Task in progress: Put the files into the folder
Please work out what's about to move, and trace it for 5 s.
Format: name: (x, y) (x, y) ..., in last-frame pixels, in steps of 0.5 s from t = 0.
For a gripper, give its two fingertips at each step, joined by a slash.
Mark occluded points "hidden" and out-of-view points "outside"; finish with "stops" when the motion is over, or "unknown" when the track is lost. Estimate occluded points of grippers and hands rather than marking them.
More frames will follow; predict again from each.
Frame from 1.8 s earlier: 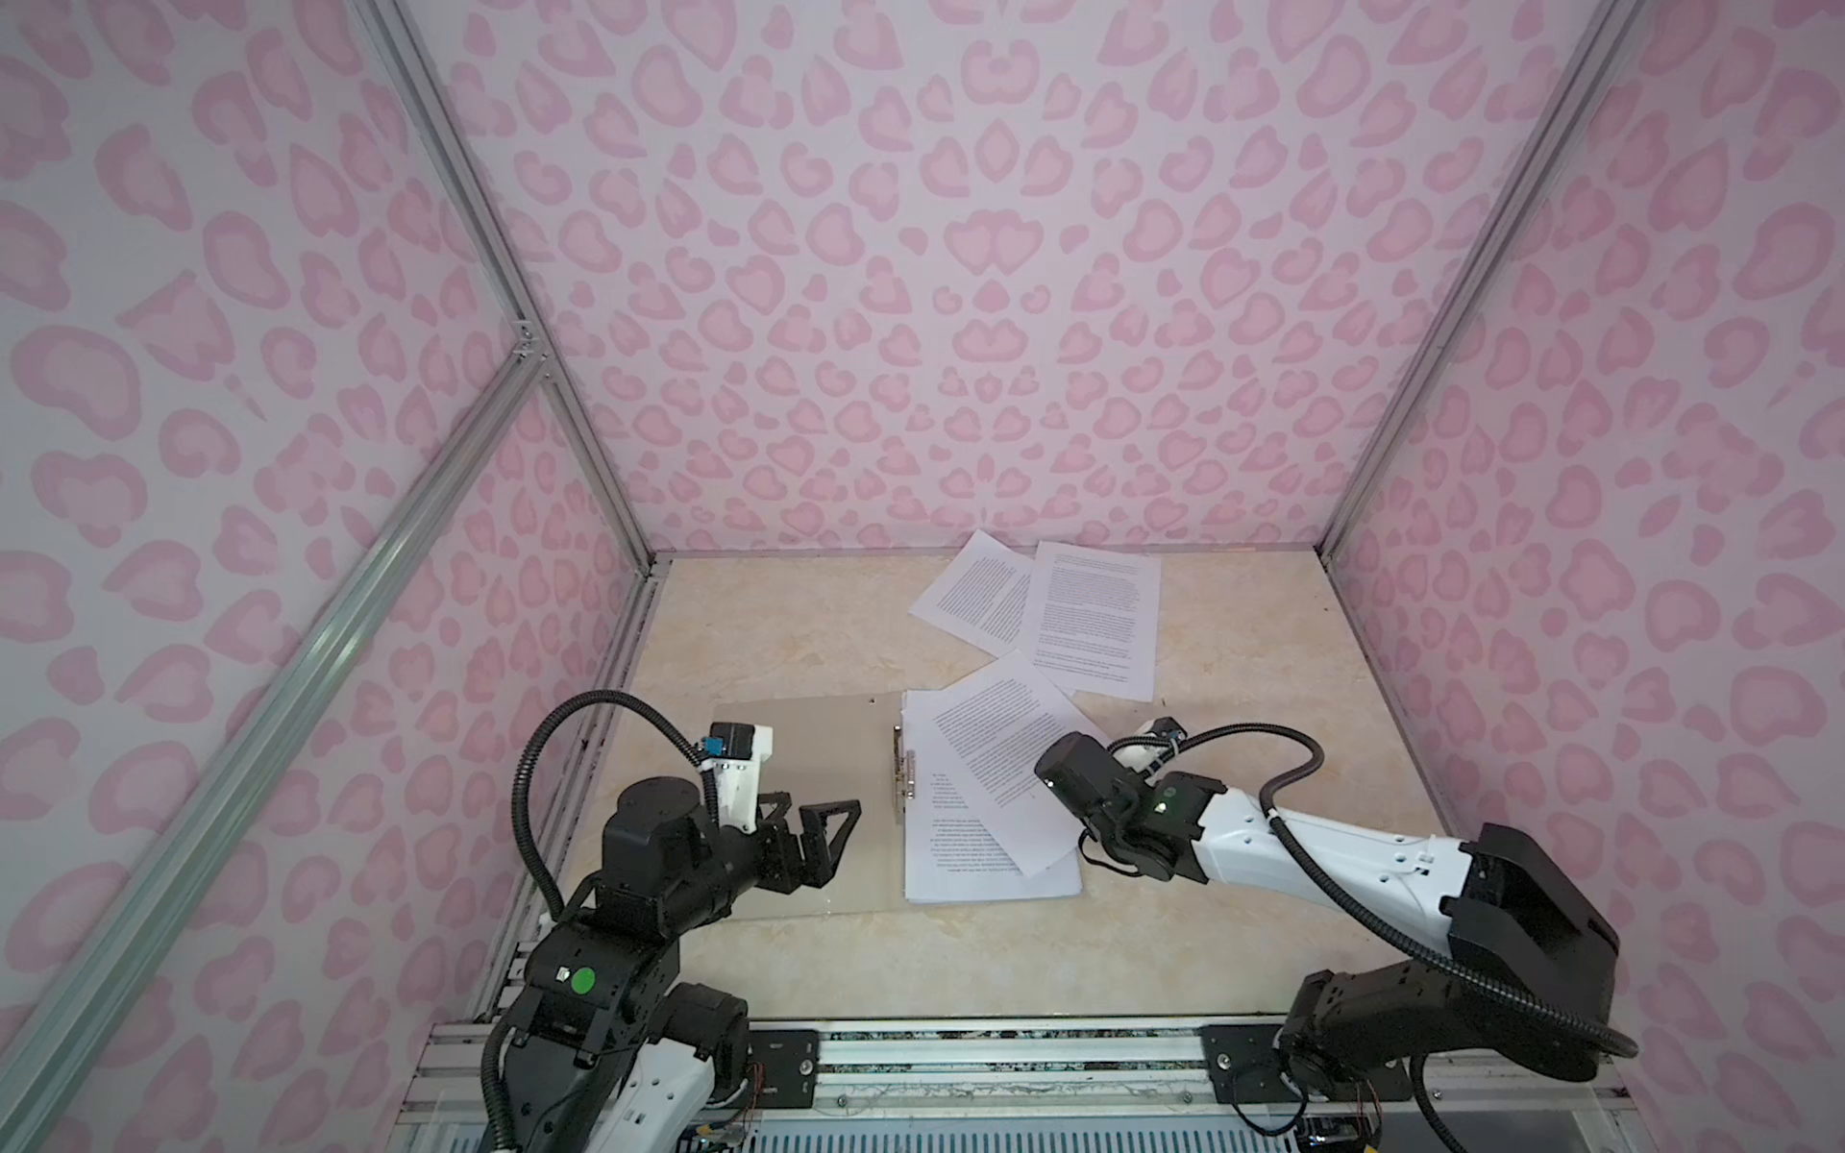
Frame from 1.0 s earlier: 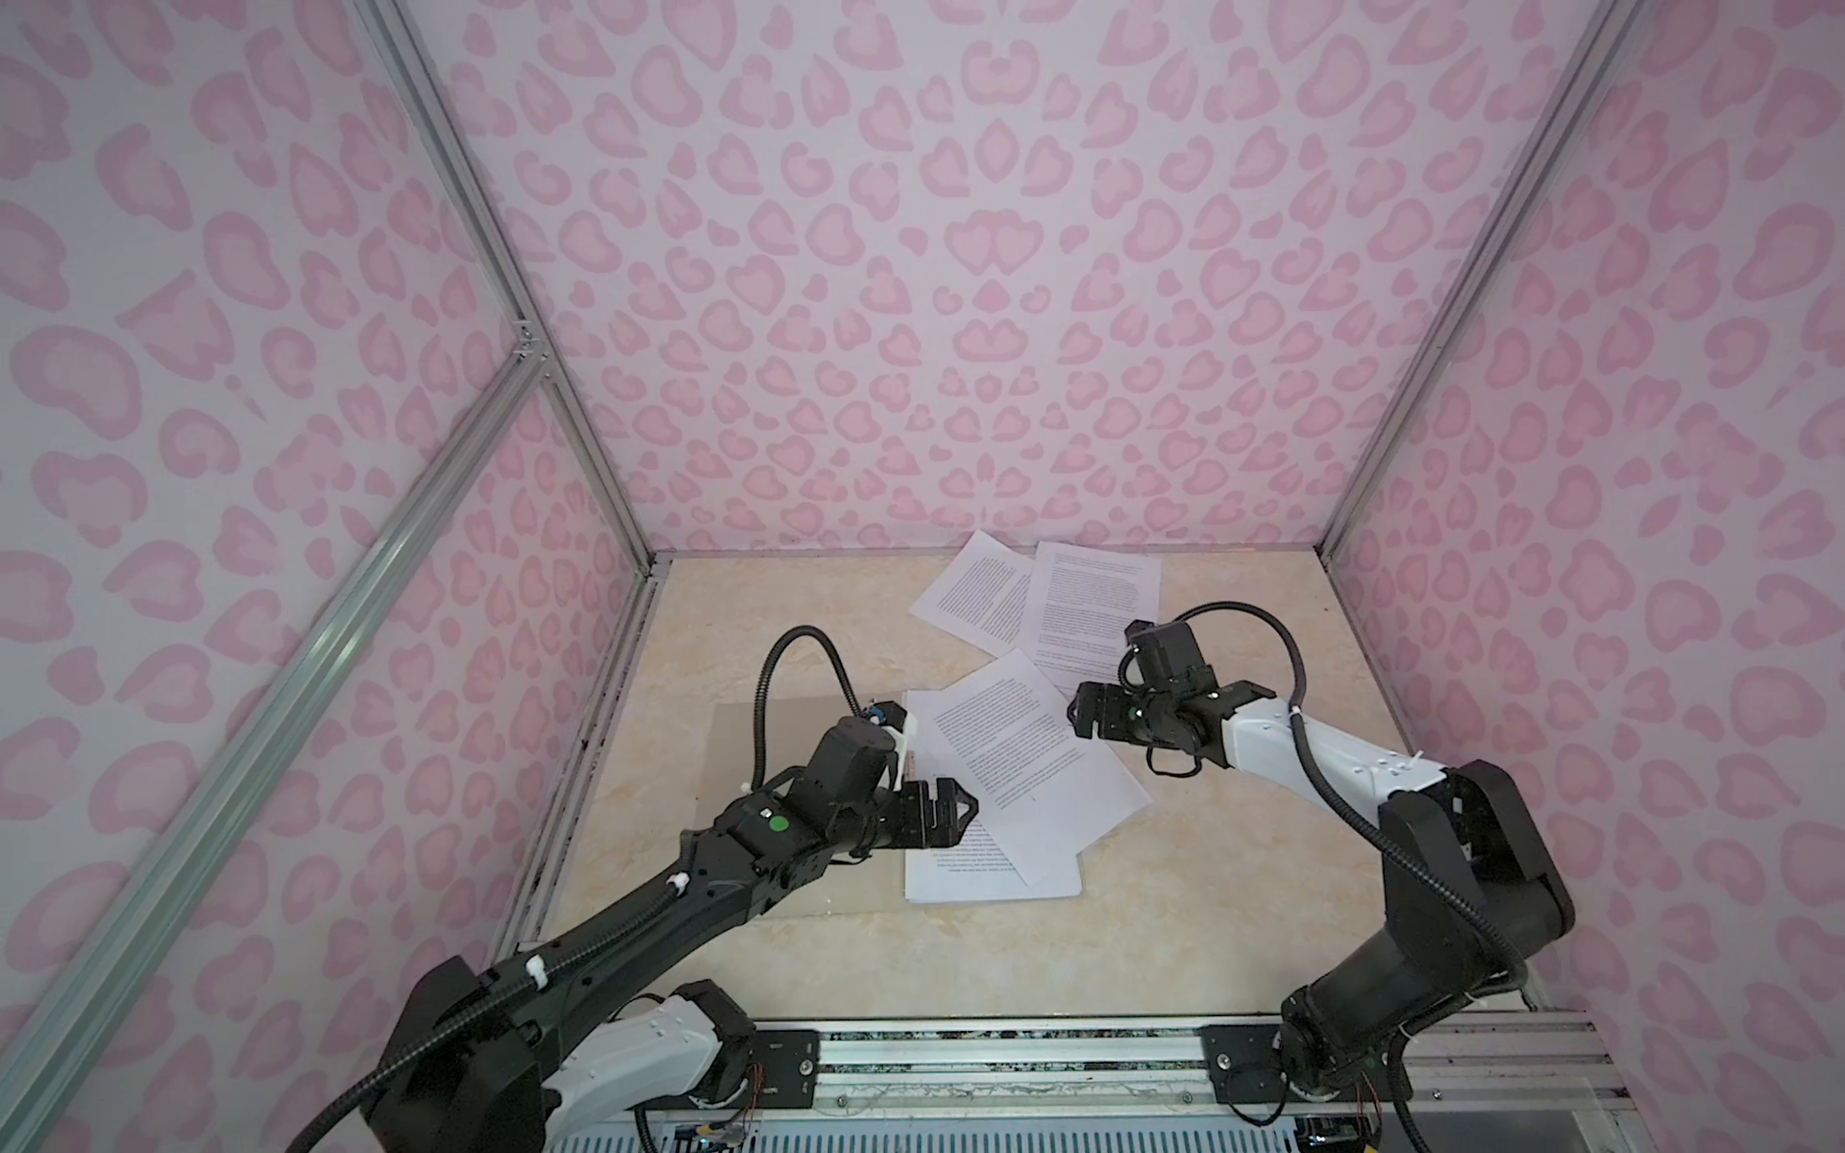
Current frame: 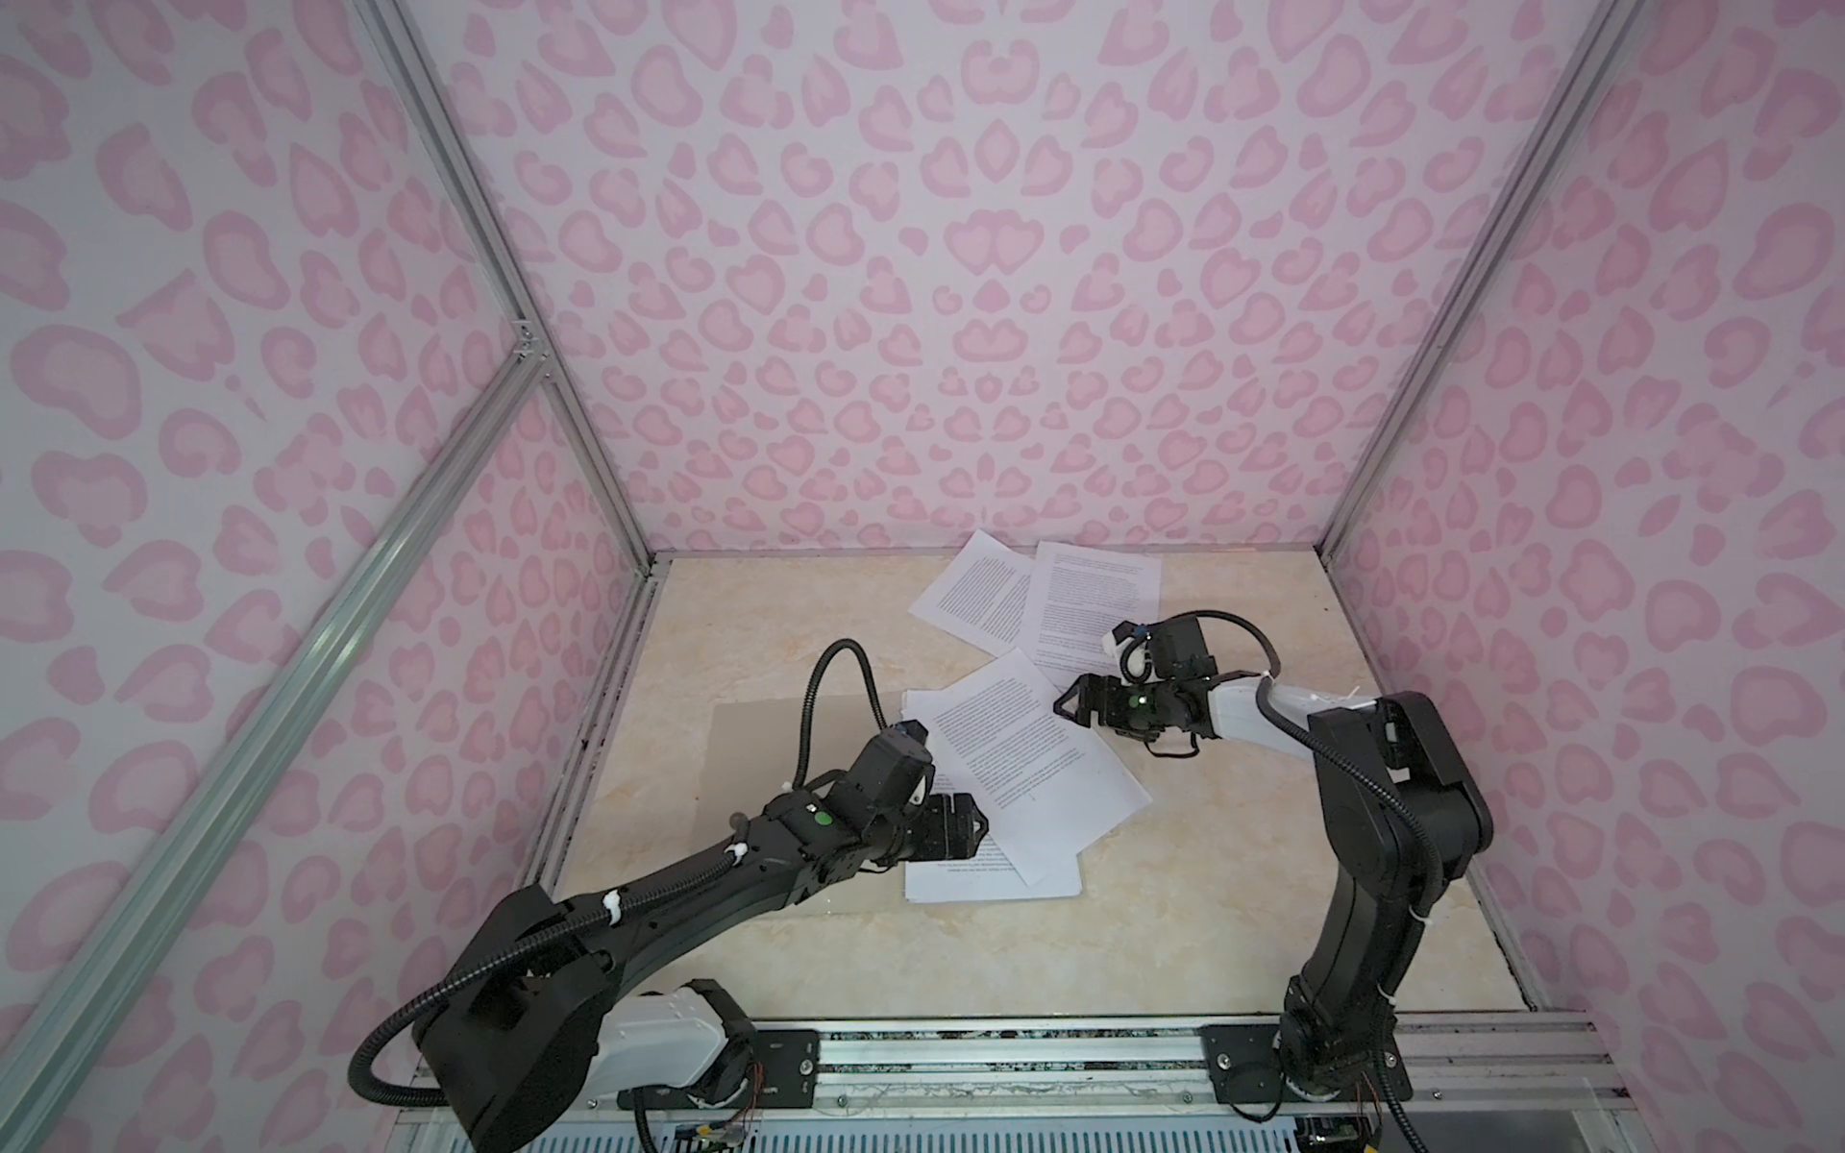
printed paper sheet: (1032, 764) (1019, 774) (1003, 778) (997, 782) (991, 790) stops
robot's left gripper: (929, 829)/(987, 825) (886, 815)/(948, 812) (854, 819)/(917, 811) (842, 819)/(906, 811) (836, 829)/(900, 820) (839, 838)/(903, 830) (861, 854)/(924, 845) (880, 860)/(942, 853) (885, 863)/(947, 857) (864, 814)/(929, 807) (860, 815)/(927, 808)
robot's right gripper: (1056, 711)/(1100, 723) (1047, 736)/(1084, 749) (1057, 749)/(1070, 756) (1061, 763)/(1063, 763) (1061, 779)/(1062, 780) (1052, 782)/(1057, 785) (1041, 782)/(1081, 796) (1025, 806)/(1072, 819) (1027, 798)/(1080, 810) (1080, 655)/(1131, 669) (1056, 650)/(1102, 662)

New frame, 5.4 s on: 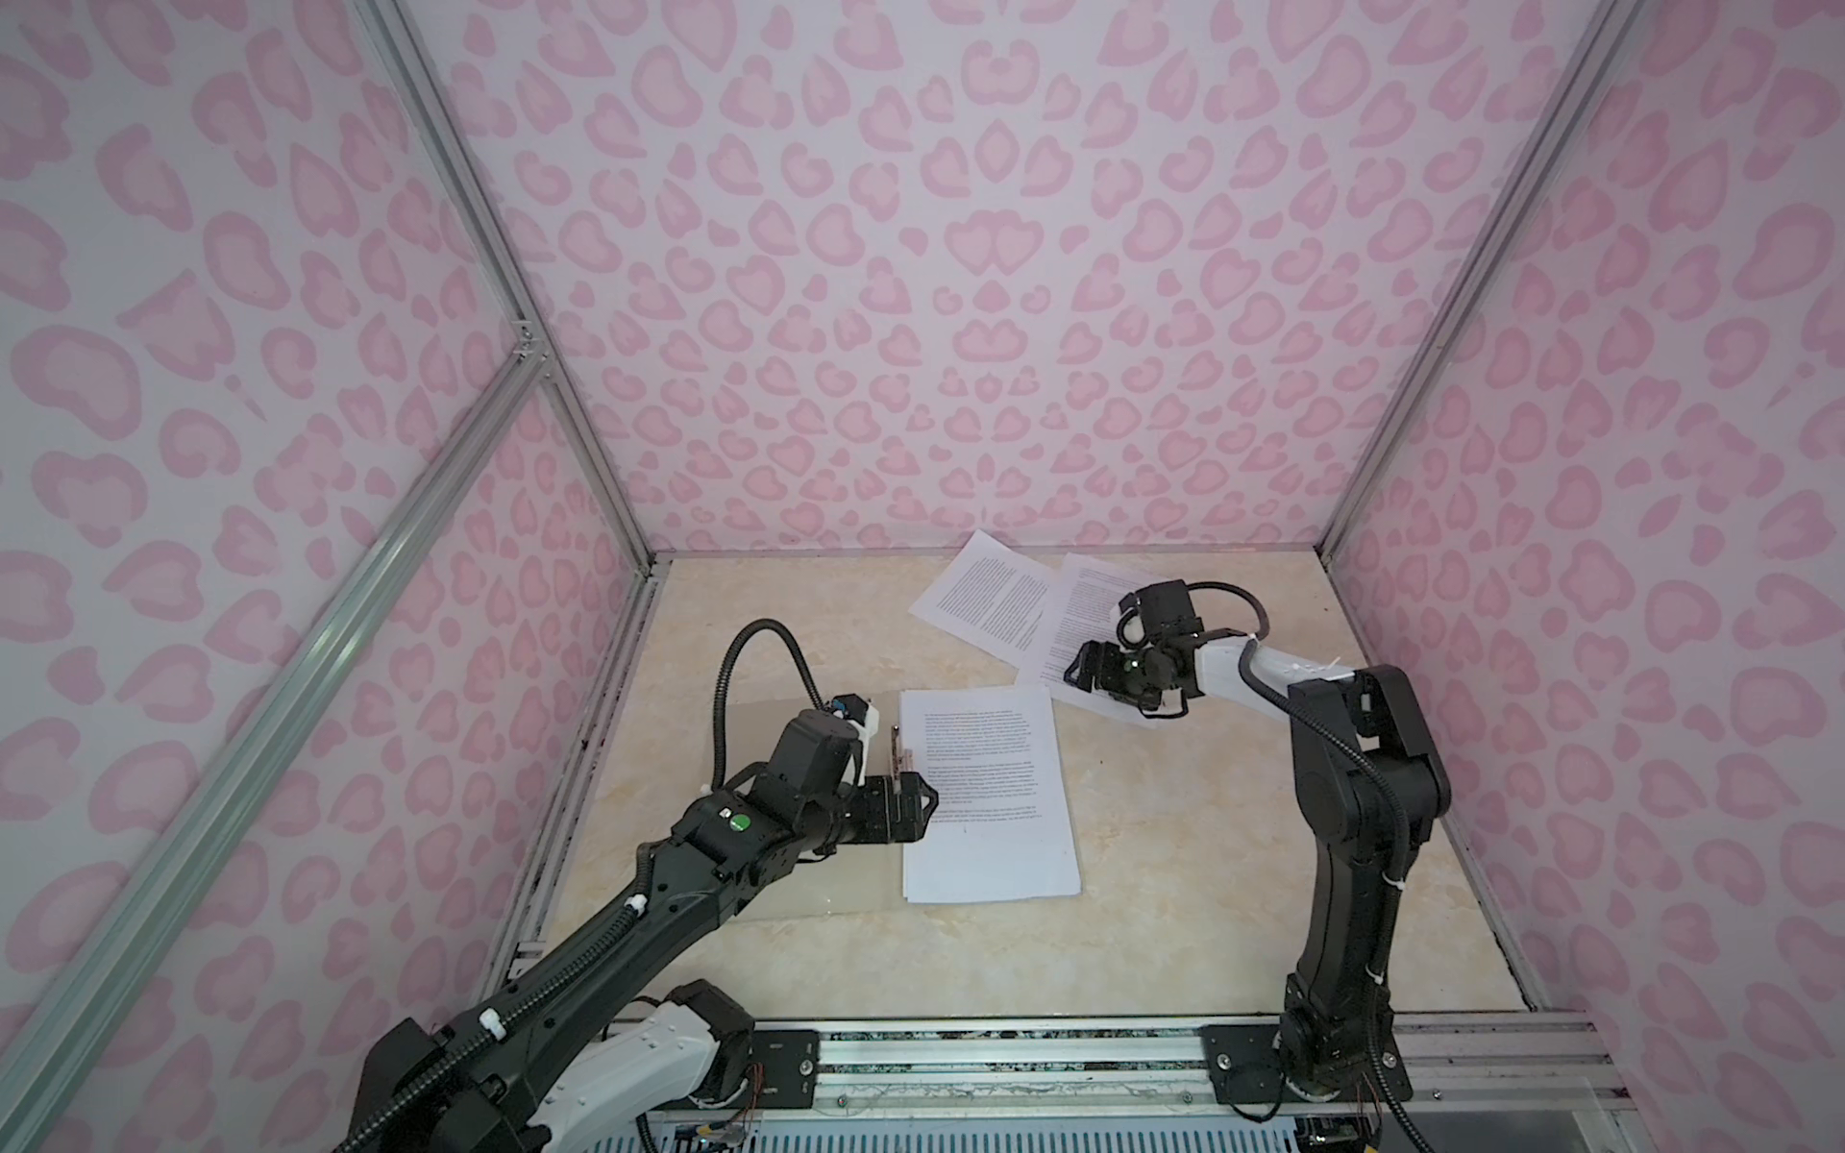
printed paper sheet: (1098, 637) (1166, 719) (1185, 770) (1187, 771) (1189, 772) (1194, 775) (1211, 781) (1214, 784) (1228, 801) stops
robot's left gripper: (869, 800)/(936, 798) (936, 792)/(1002, 802) (1087, 795)/(1150, 812) (1134, 811)/(1193, 828) stops
robot's right gripper: (1069, 680)/(1112, 694) (1145, 764)/(1179, 793) (1229, 750)/(1272, 799) (1242, 670)/(1283, 714) (1230, 649)/(1267, 690) (1212, 681)/(1248, 722) (1218, 729)/(1246, 782) (1232, 729)/(1256, 785) (1241, 764)/(1265, 818) (1253, 790)/(1266, 821) (1257, 823)/(1259, 829)

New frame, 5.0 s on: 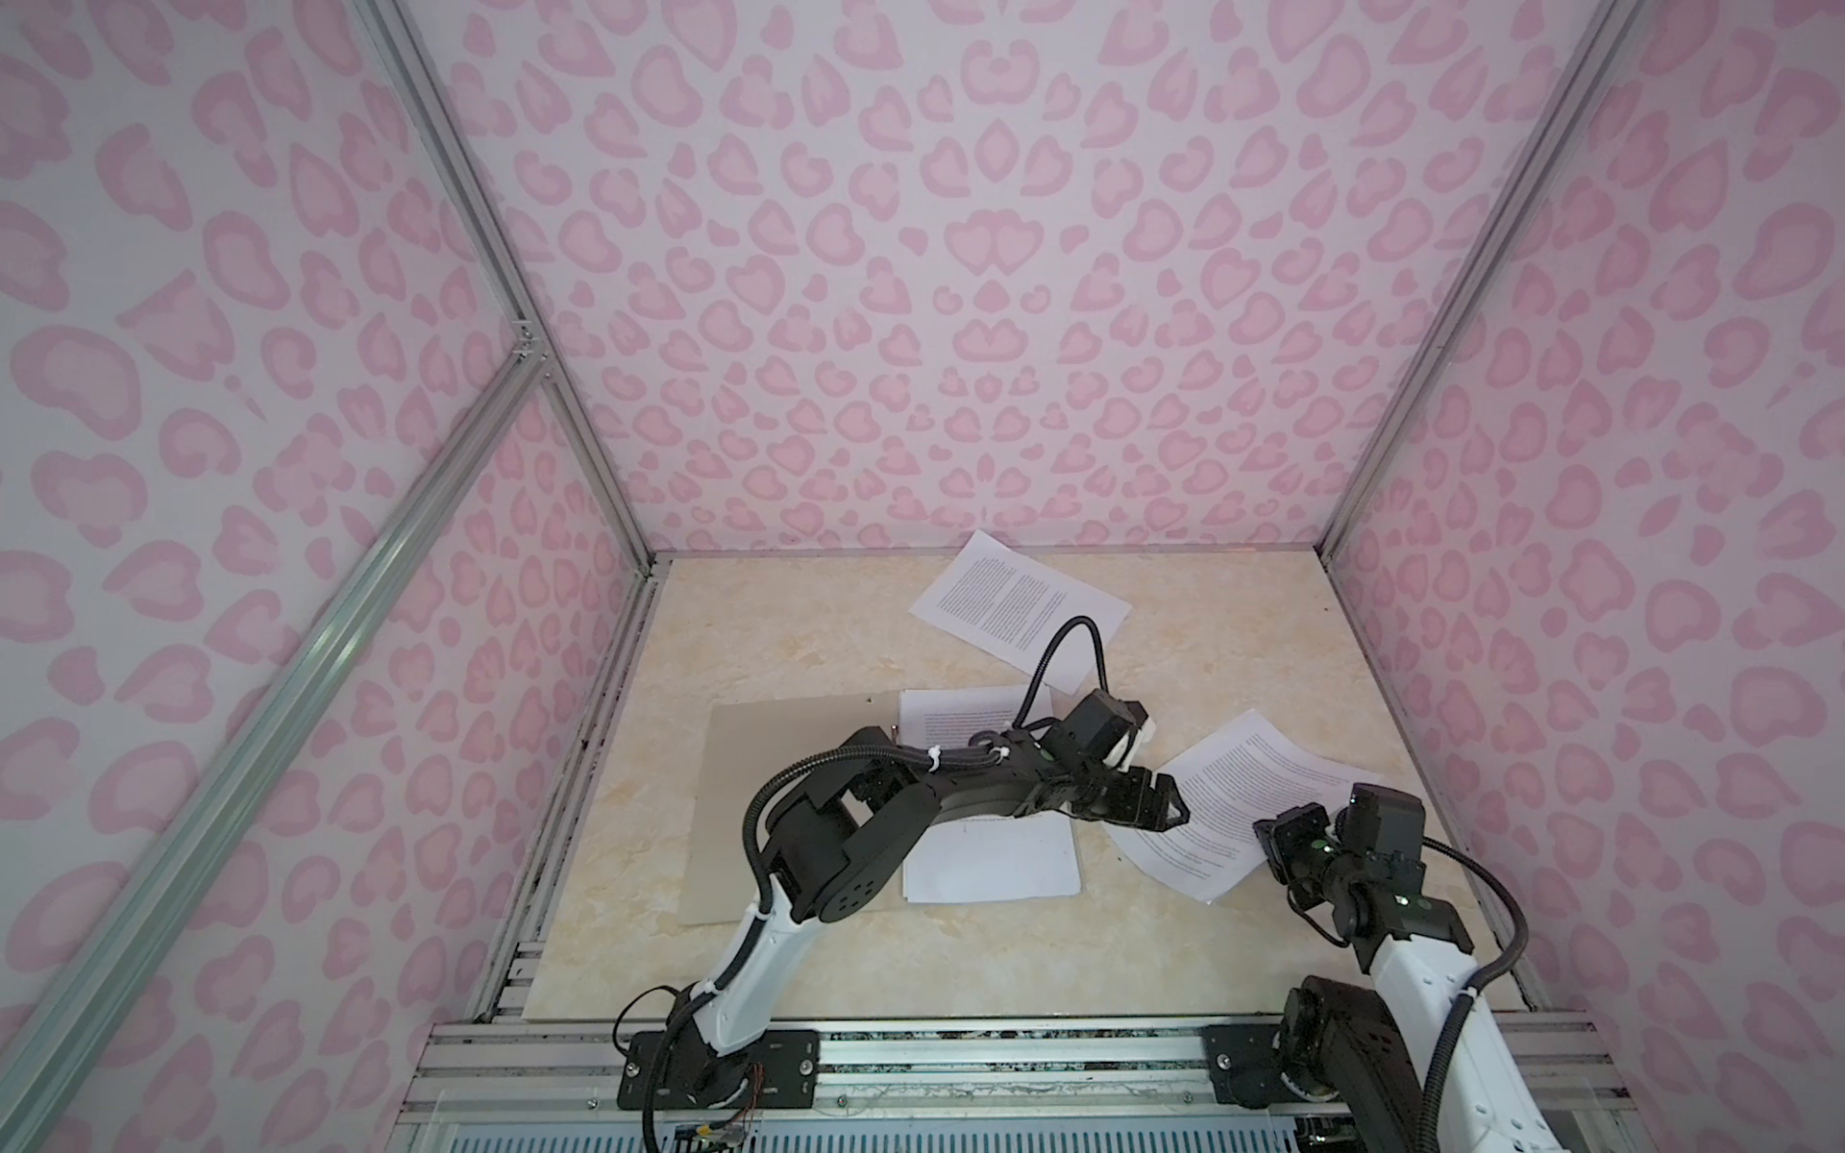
printed paper sheet: (1240, 804) (1254, 793) (1196, 723) (1073, 665) (1018, 721) (1009, 775) (999, 784) (992, 788) stops
robot's left gripper: (1132, 815)/(1185, 823) (1162, 779)/(1219, 792) (1072, 723)/(1135, 761) (818, 765)/(898, 796) (763, 800)/(843, 820) (810, 814)/(886, 846) stops
robot's right gripper: (1257, 823)/(1259, 829) (1268, 798)/(1269, 801) (1219, 677)/(1222, 679) (1068, 622)/(1070, 622) (1047, 729)/(1048, 729) (1041, 770)/(1044, 771) (1027, 768)/(1029, 768) (1018, 773)/(1020, 774) (1015, 782)/(1018, 782) (1013, 762)/(1056, 779) (1038, 664)/(1091, 678)

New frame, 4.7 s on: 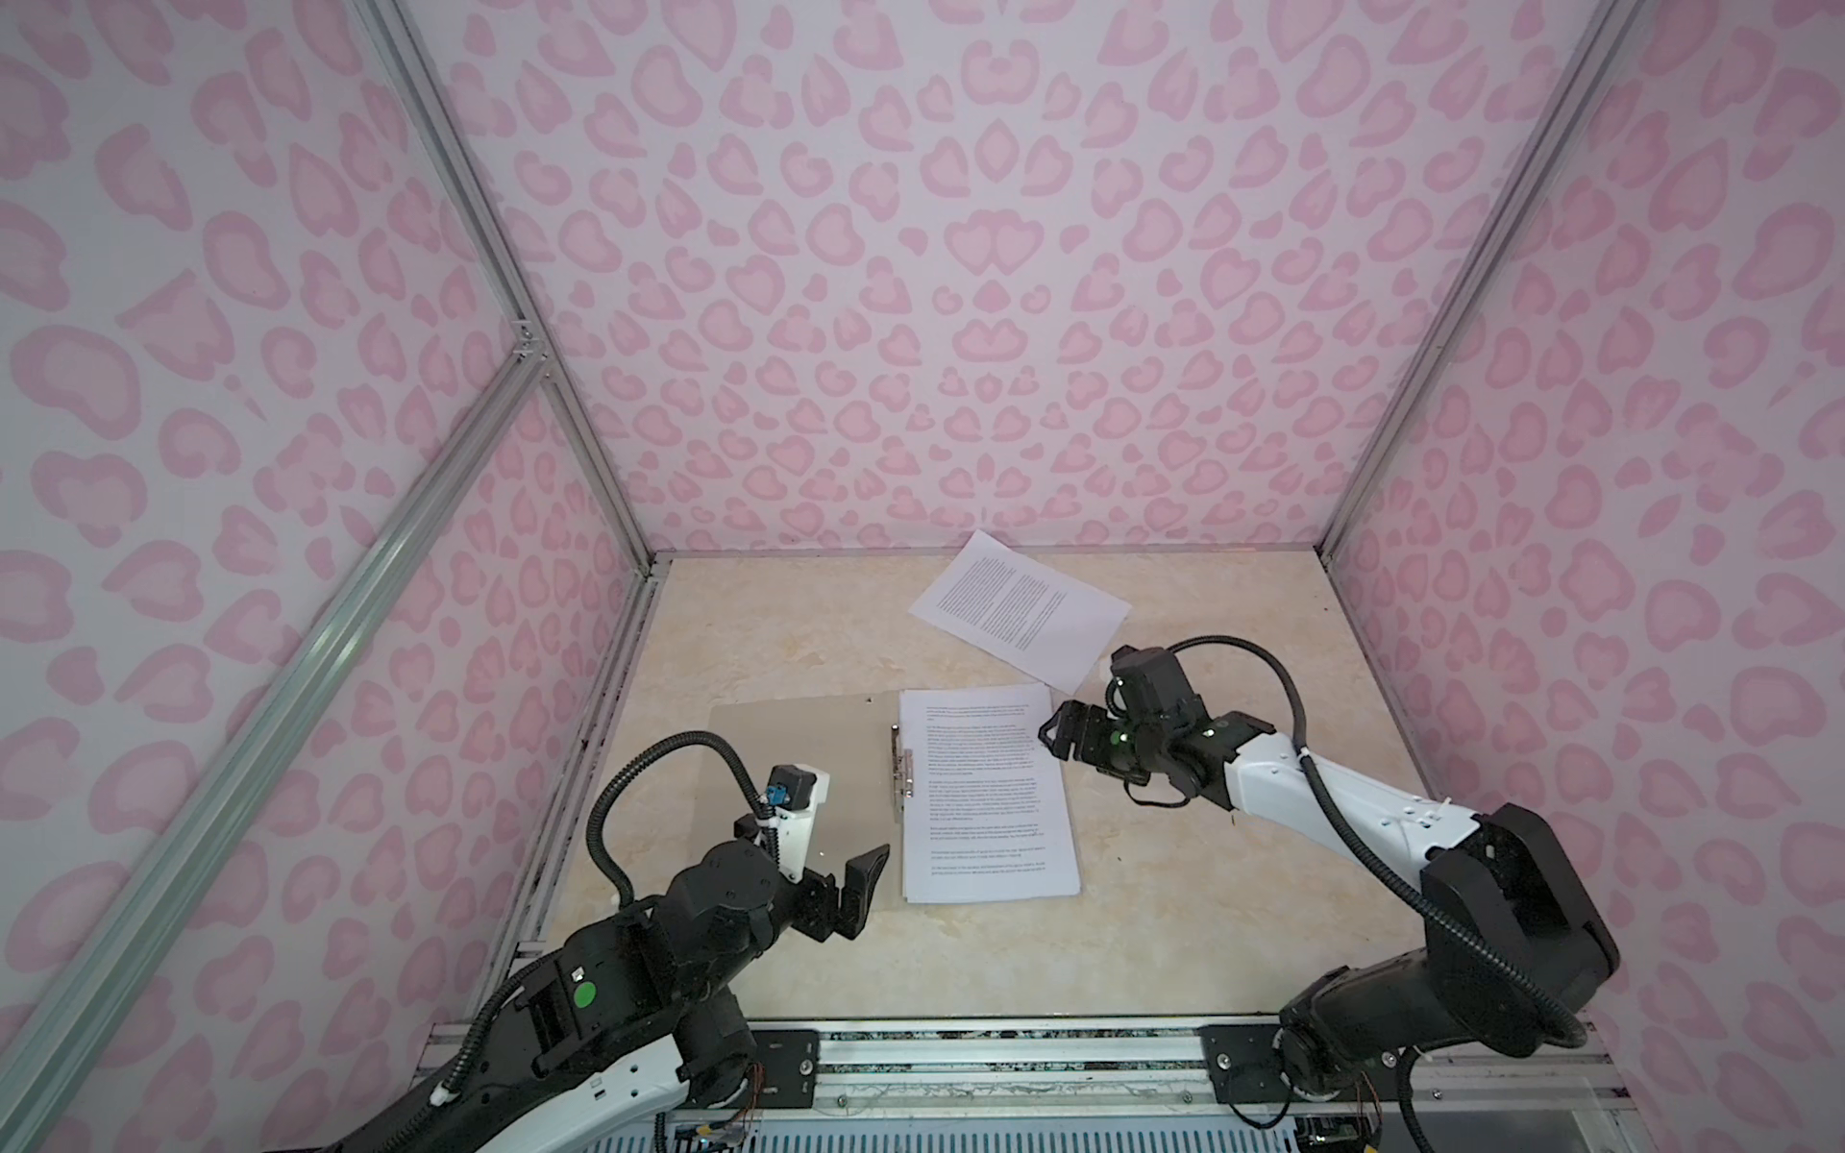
printed paper sheet: (1020, 611) (1020, 611) (1062, 640) (1131, 689) (1178, 750) (1186, 767) (1188, 767) (1182, 757) (1166, 752) stops
robot's left gripper: (812, 814)/(887, 847) (811, 813)/(886, 846) (818, 815)/(893, 848) (884, 820)/(956, 855) (1053, 778)/(1117, 801) (1151, 775)/(1209, 787) (1168, 797)/(1223, 809) (1144, 797)/(1196, 809) (1098, 774)/(1150, 791) stops
robot's right gripper: (1041, 732)/(1093, 751) (1034, 625)/(1084, 636) (1029, 620)/(1075, 632) (1133, 676)/(1175, 707) (1175, 794)/(1221, 835) (1250, 720)/(1301, 767) (1261, 736)/(1308, 787) (1253, 736)/(1301, 785) (1214, 673)/(1262, 712) (1186, 638)/(1226, 672) (1167, 661)/(1205, 694)

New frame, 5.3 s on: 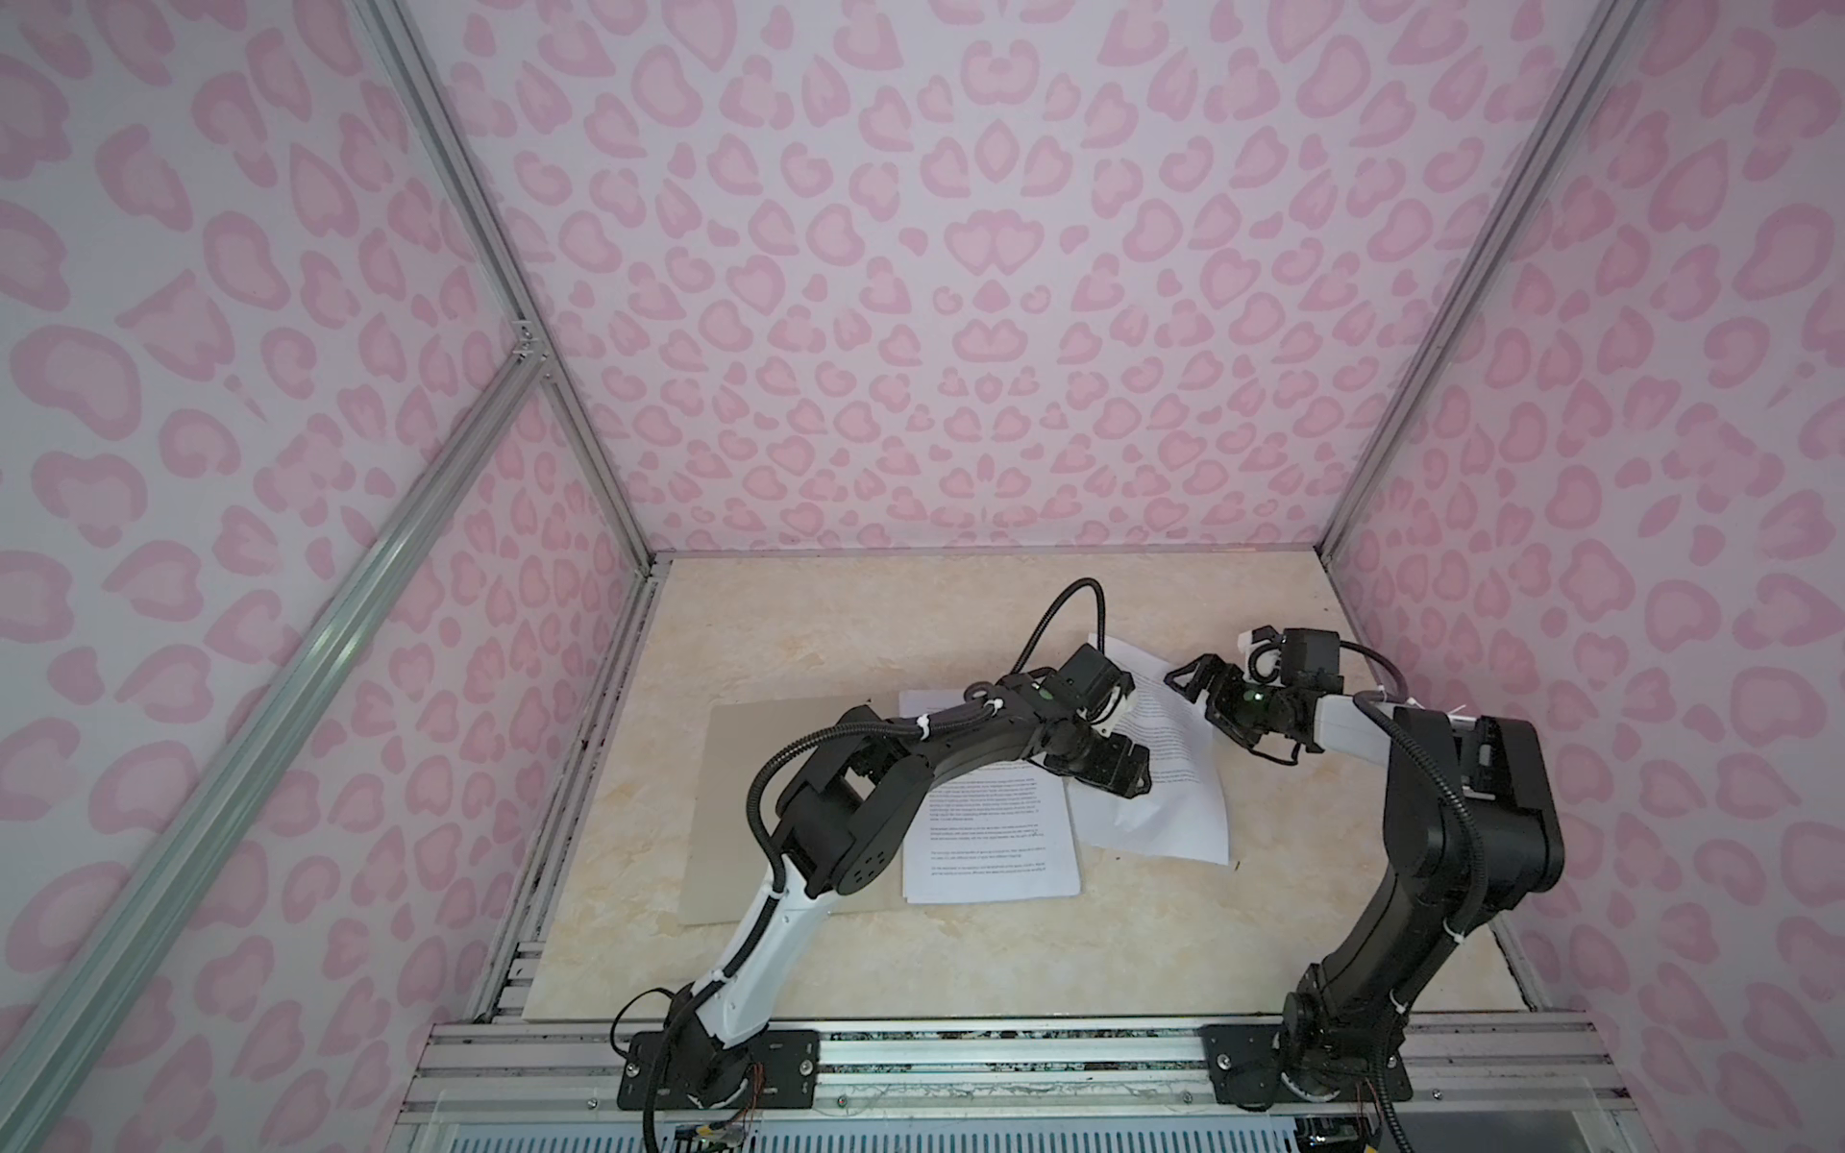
printed paper sheet: (1153, 752) (1162, 771) (1170, 790) (1170, 785) (1173, 782) (1173, 781) (1173, 781) (1173, 778) (1195, 751) (1172, 664) (1032, 663)
robot's left gripper: (1095, 772)/(1147, 788) (1095, 771)/(1147, 786) (1096, 773)/(1147, 786) (1098, 773)/(1149, 786) (1099, 772)/(1149, 785) (1099, 772)/(1150, 784) (1100, 772)/(1150, 783) (1101, 771)/(1152, 782) (1132, 734)/(1186, 745) (919, 715)/(987, 738) (800, 813)/(876, 813)
robot's right gripper: (1167, 683)/(1204, 717) (1183, 722)/(1213, 766) (1193, 741)/(1214, 796) (1191, 773)/(1208, 812) (1224, 783)/(1233, 807) (1218, 795)/(1224, 810) (1214, 801)/(1218, 812) (1213, 804)/(1214, 806) (1238, 742)/(1239, 744) (1160, 628)/(1162, 629) (1053, 627)/(1055, 627)

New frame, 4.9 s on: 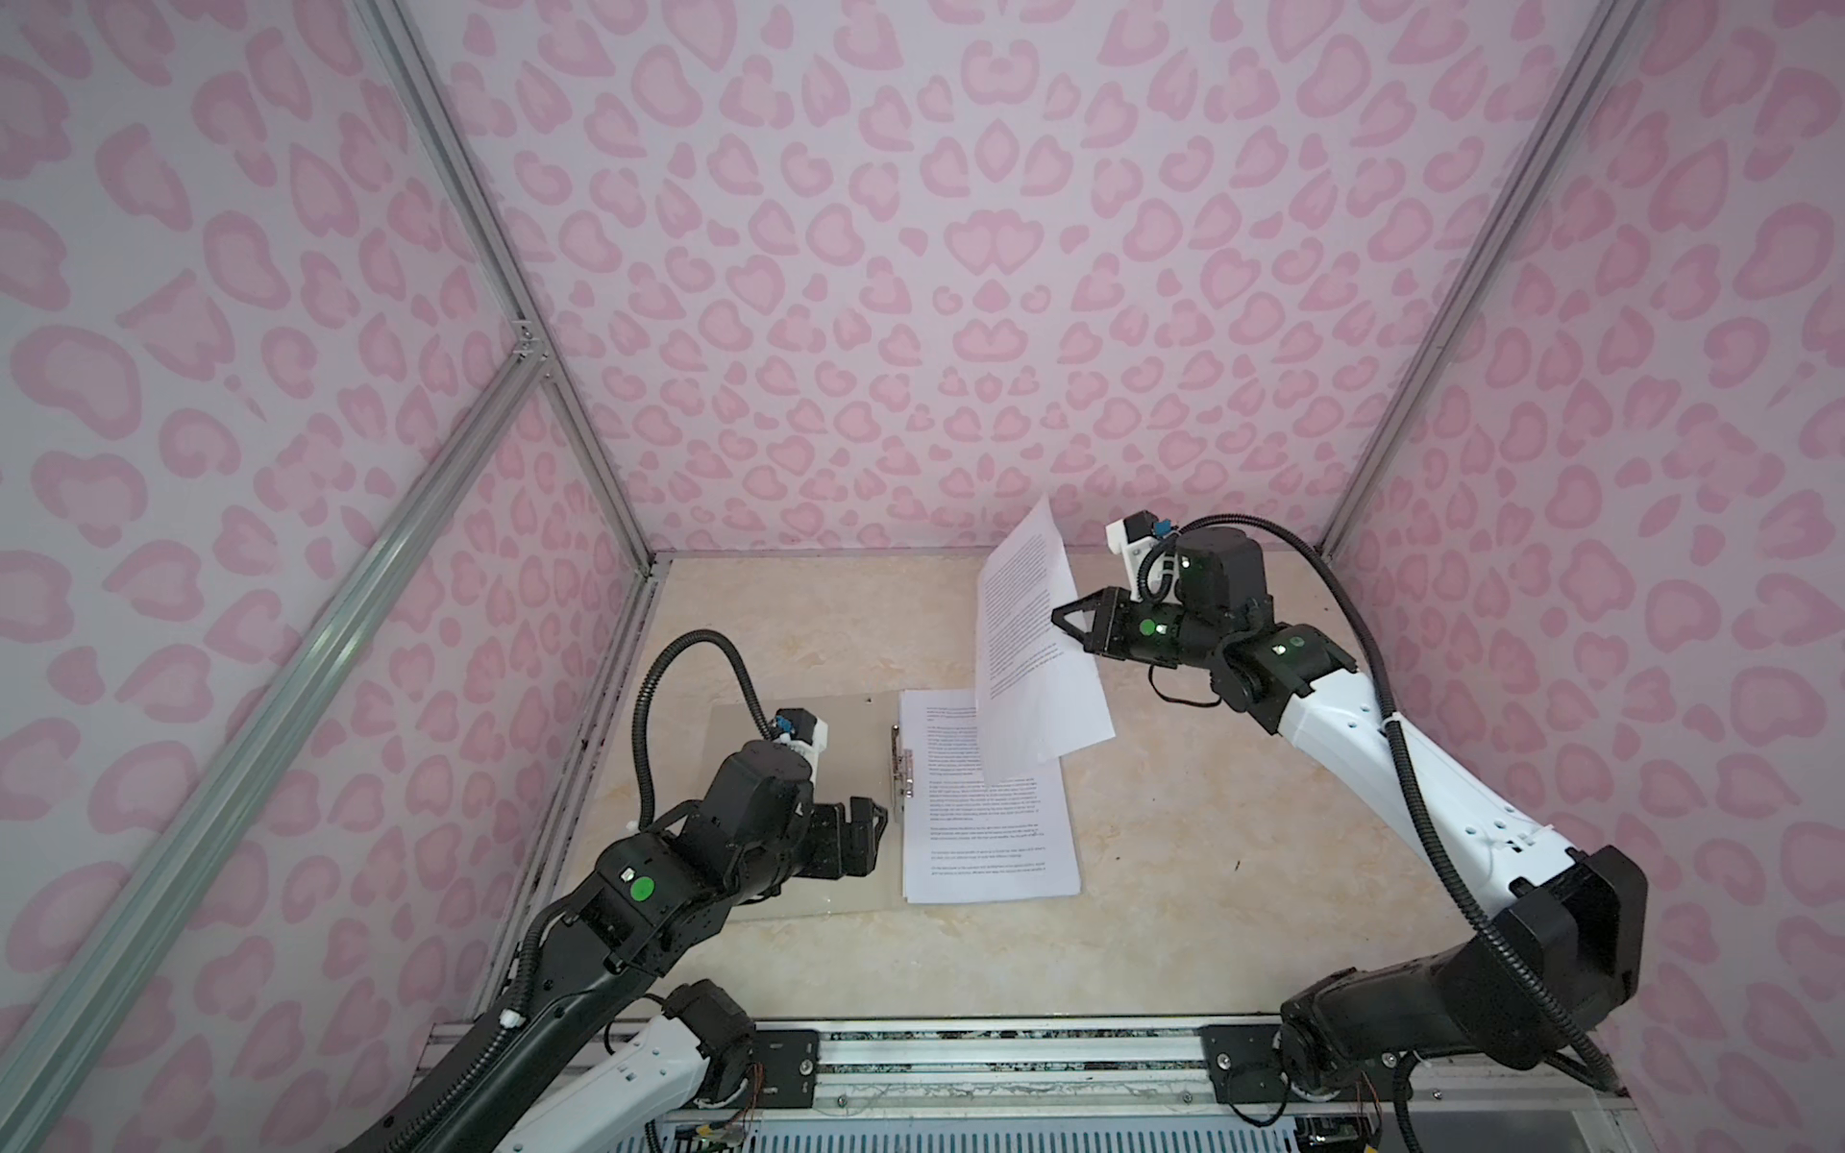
printed paper sheet: (1038, 643) (1009, 744) (994, 773) (987, 785) (986, 789) (986, 790) (986, 790) (994, 785) (1007, 777) (1036, 752) (1058, 730)
open tan folder with clip: (885, 801) (885, 801) (885, 801) (885, 801) (885, 801) (885, 801) (885, 801) (891, 798) (902, 793) (936, 780) (965, 767)
robot's left gripper: (811, 811)/(885, 814) (798, 810)/(875, 810) (798, 819)/(874, 818) (801, 823)/(876, 822) (805, 823)/(879, 822) (809, 821)/(884, 820) (813, 822)/(887, 821) (828, 840)/(898, 822) (865, 839)/(930, 826) (955, 797)/(1017, 794) (992, 746)/(1054, 741)
robot's right gripper: (1053, 615)/(1054, 615) (1050, 722)/(1051, 722) (1042, 742)/(1043, 743) (1033, 754)/(1034, 755) (1031, 764)/(1033, 765) (1034, 767)/(1036, 768) (1029, 772)/(1031, 773) (1037, 741)/(1077, 758) (1064, 732)/(1102, 753) (1107, 719)/(1141, 745) (1110, 695)/(1145, 717)

